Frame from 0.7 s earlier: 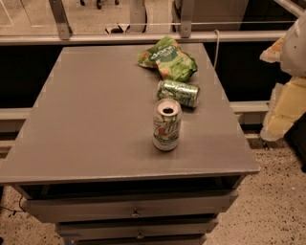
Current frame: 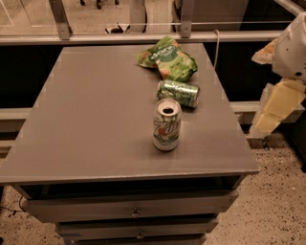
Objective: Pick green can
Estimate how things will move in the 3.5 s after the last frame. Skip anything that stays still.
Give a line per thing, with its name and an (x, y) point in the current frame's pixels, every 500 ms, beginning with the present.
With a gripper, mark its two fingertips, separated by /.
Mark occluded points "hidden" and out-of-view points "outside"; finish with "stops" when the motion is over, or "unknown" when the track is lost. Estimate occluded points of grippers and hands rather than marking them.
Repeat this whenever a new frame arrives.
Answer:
green soda can: (178, 93) (178, 93) (178, 93) (178, 93) (178, 93) (178, 93) (183, 89) (187, 87)
robot gripper with yellow fingers: (255, 134)/(253, 58) (223, 129)/(227, 64) (202, 124)/(210, 68) (189, 120)/(199, 71) (178, 118)/(190, 78) (176, 109)/(183, 85) (181, 103)/(187, 81) (186, 99)/(191, 78)

